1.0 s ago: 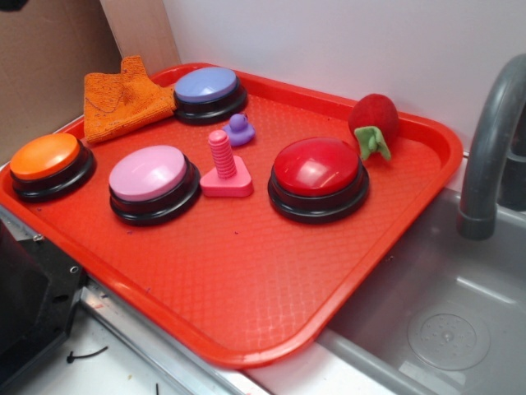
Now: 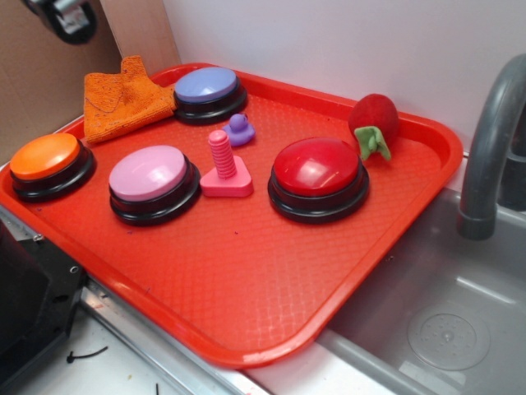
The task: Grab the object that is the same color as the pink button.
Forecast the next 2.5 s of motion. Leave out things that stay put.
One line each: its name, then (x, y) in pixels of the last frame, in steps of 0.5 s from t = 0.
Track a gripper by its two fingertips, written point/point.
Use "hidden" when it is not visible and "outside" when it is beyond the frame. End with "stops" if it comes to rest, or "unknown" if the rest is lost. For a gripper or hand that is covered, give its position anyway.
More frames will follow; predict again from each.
robot's right gripper: (67, 15)/(94, 33) (166, 64)/(193, 87) (210, 120)/(240, 149) (218, 145)/(246, 177) (223, 158)/(238, 178) (215, 140)/(230, 155)

